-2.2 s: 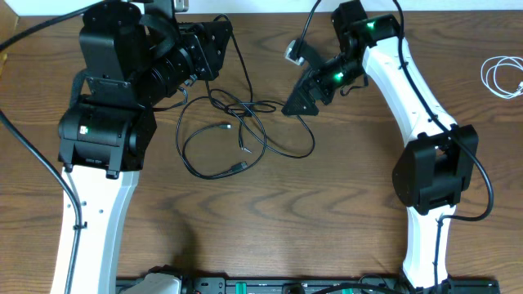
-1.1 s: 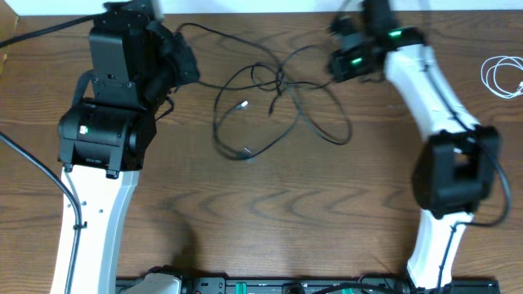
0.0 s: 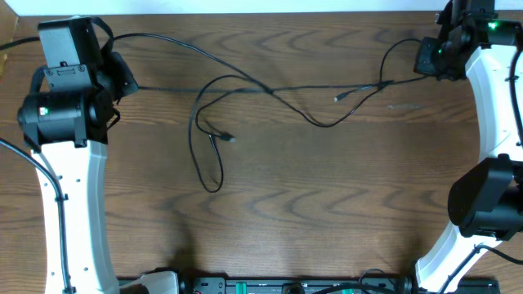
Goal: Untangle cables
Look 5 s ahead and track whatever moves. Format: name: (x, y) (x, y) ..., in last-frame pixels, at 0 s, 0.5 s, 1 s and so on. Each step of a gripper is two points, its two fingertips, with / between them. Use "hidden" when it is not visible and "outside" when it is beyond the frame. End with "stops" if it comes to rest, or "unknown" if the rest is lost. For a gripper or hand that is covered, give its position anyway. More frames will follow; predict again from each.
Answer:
long black cable: (226, 88) (228, 106) (227, 94) (229, 93) (227, 94) (225, 94) (224, 93) (230, 85) (266, 64) (281, 69) (304, 104)
short black cable: (305, 102) (288, 116) (275, 106) (268, 112) (268, 113) (268, 114) (267, 114) (271, 108) (301, 96) (271, 96) (253, 131)
robot's left gripper: (107, 75)/(109, 74) (169, 65)/(171, 65) (187, 15)/(188, 15) (189, 6)/(191, 6) (187, 20)/(189, 19) (173, 18)/(175, 18) (169, 19)/(170, 18) (161, 24)/(163, 23) outside outside outside
robot's right gripper: (425, 66)/(425, 66) (393, 49)/(421, 50) (335, 57)/(359, 49) (292, 75)/(313, 63) (271, 90)/(292, 75) (240, 106)/(258, 86) (209, 140)/(223, 122) (275, 102)/(275, 102) (398, 79)/(398, 79) (390, 107)/(390, 107) (419, 110)/(419, 110)

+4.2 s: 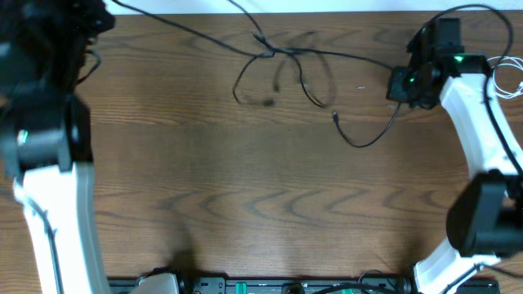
long black cable: (267, 48) (290, 83) (314, 118) (323, 132) (323, 132) (323, 132) (323, 132) (323, 133) (323, 133) (320, 119) (317, 105)
short black cable: (282, 75) (264, 110) (246, 145) (239, 159) (239, 159) (239, 159) (239, 159) (239, 159) (239, 159) (245, 147) (251, 135)
robot's left gripper: outside outside outside (195, 47)/(196, 46) (264, 89)/(270, 89) (310, 128)/(318, 131) (327, 145)/(335, 150) (328, 147)/(337, 153) (322, 151)/(331, 158) (324, 151)/(325, 151) (310, 59)/(312, 60)
robot's right gripper: (395, 92)/(395, 92) (409, 108)/(409, 108) (411, 107)/(418, 109) (400, 82)/(427, 88) (399, 83)/(428, 89) (398, 83)/(428, 89) (398, 83)/(428, 90) (398, 83)/(429, 90) (398, 83)/(429, 90) (398, 83)/(429, 90) (381, 81)/(410, 86)

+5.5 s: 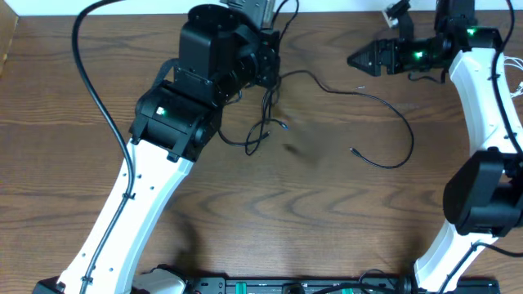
long black cable: (315, 91) (306, 97) (300, 100) (299, 102) (294, 107) stops
short black cable: (257, 123) (256, 126) (254, 128) (255, 130) (252, 139) (253, 145) stops
robot's left gripper: (273, 32)/(275, 33) (269, 25)/(271, 25) (238, 19)/(240, 19) (238, 25)/(240, 25) stops
robot's right gripper: (347, 58)/(365, 54) (298, 76)/(318, 64) (278, 87)/(303, 87) (270, 102)/(294, 102) (257, 115)/(280, 116) (259, 118)/(280, 118) (260, 117)/(281, 118) (262, 121)/(284, 122) (263, 121)/(285, 121) (258, 130)/(280, 131) (252, 142)/(273, 131)

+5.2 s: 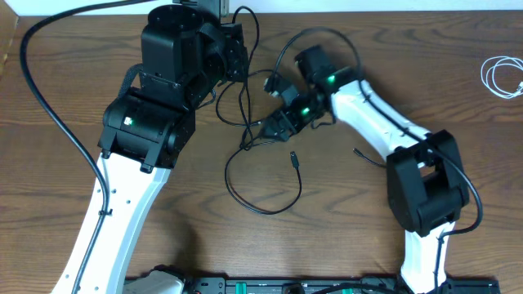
long black cable: (294, 110) (294, 110) (301, 103) (333, 65) (335, 69) (291, 76) (247, 83) (266, 91) (290, 91) (290, 85) (280, 84)
short black cable: (256, 147) (256, 147) (266, 140) (315, 106) (325, 110) (267, 117) (209, 125) (208, 127) (220, 125) (235, 123) (258, 129)
robot's left gripper: (236, 27)/(238, 27) (236, 27)/(238, 27) (236, 27)/(238, 28) (210, 21)/(212, 21) outside outside outside outside outside outside outside
robot's right gripper: (261, 135)/(278, 119) (263, 158)/(270, 139) (269, 146)/(269, 146) (376, 38)/(376, 38) (442, 62)/(442, 62) (429, 78)/(431, 78) (341, 69)/(358, 65) (285, 74)/(301, 64) (251, 72)/(273, 71) (266, 84)/(289, 89) (311, 83)/(336, 89)

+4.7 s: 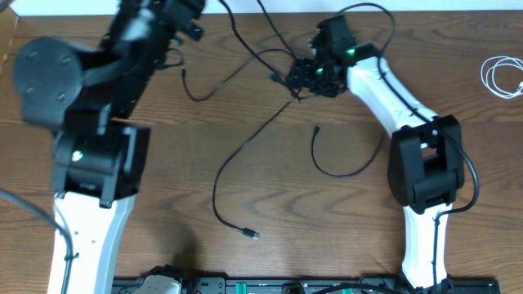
long black cable: (290, 82) (273, 85) (274, 86) (255, 116) (248, 136) (247, 151) (247, 151) (247, 151) (249, 150) stops
short black cable: (246, 123) (266, 134) (270, 136) (270, 136) (270, 136) (270, 136) (270, 136) (270, 136) (276, 136) (283, 135) (283, 135)
robot's left gripper: outside outside outside (133, 9)/(135, 8) (133, 55)/(135, 54) (150, 80)/(152, 79) stops
robot's right gripper: (289, 82)/(312, 89) (319, 85)/(347, 90) (340, 89)/(364, 92) (310, 95)/(328, 91) (326, 88)/(349, 85) (324, 99)/(345, 95) (327, 108)/(343, 104) (330, 113)/(344, 110) (337, 113)/(337, 113) (388, 69)/(388, 69) (397, 74)/(410, 76)

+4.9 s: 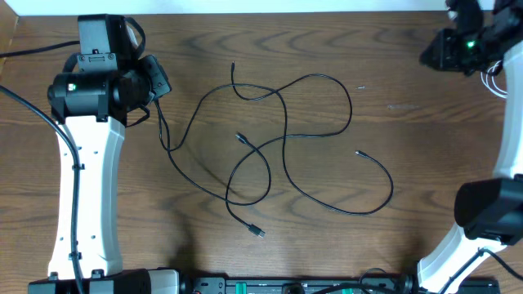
long black cable: (251, 149) (251, 149) (251, 149) (251, 149) (252, 149) (253, 147) (255, 145) (260, 146) (265, 147) (268, 147) (269, 146)
short black cable: (283, 135) (283, 135) (283, 135) (283, 135) (288, 131) (298, 123) (308, 115) stops
robot's left gripper: (152, 83)/(154, 82) (153, 83)/(154, 82) (153, 82)/(154, 82) (153, 82)/(154, 82) (153, 82)/(154, 82) (152, 81)/(154, 80) (152, 79)/(154, 78) (169, 82)/(170, 82) (211, 94)/(238, 92) (235, 88)/(259, 93) (235, 89)/(259, 94)
robot's right gripper: (418, 61)/(426, 61) (338, 111)/(352, 107) (325, 131)/(334, 115) (327, 137)/(333, 121) (328, 142)/(328, 142) (364, 91)/(364, 91) (405, 72)/(416, 72) (351, 103)/(370, 107) (344, 98)/(363, 104) (325, 107)/(341, 115) (323, 116)/(338, 127)

